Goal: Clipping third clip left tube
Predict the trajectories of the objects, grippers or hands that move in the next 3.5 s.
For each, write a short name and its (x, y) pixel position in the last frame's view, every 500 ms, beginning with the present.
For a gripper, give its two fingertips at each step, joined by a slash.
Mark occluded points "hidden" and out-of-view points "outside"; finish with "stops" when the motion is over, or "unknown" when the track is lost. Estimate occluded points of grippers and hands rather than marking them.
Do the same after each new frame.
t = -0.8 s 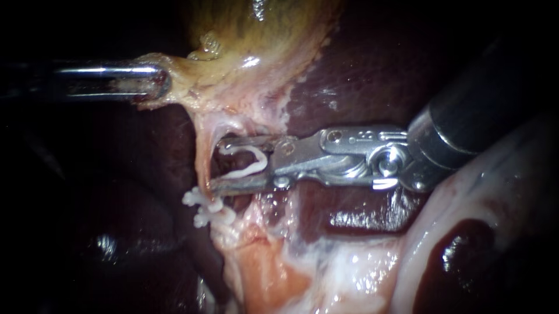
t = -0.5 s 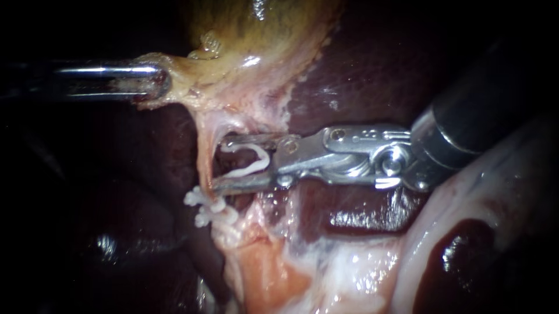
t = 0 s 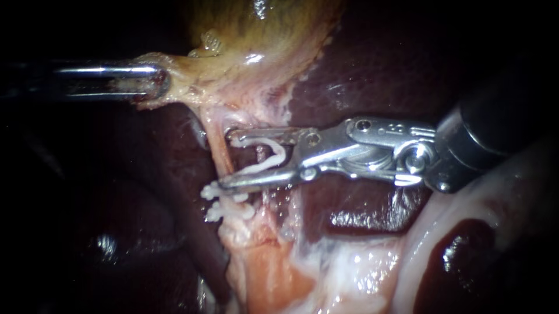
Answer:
white surgical clip: (256, 159) (254, 175) (251, 167) (221, 162) (208, 156) (208, 151) stops
right gripper: (218, 184)/(228, 134) (218, 201)/(224, 155) (216, 190)/(222, 147) (188, 189)/(194, 146) (171, 184)/(178, 140) (169, 179)/(175, 134) (169, 167)/(174, 136) (169, 158)/(172, 140)

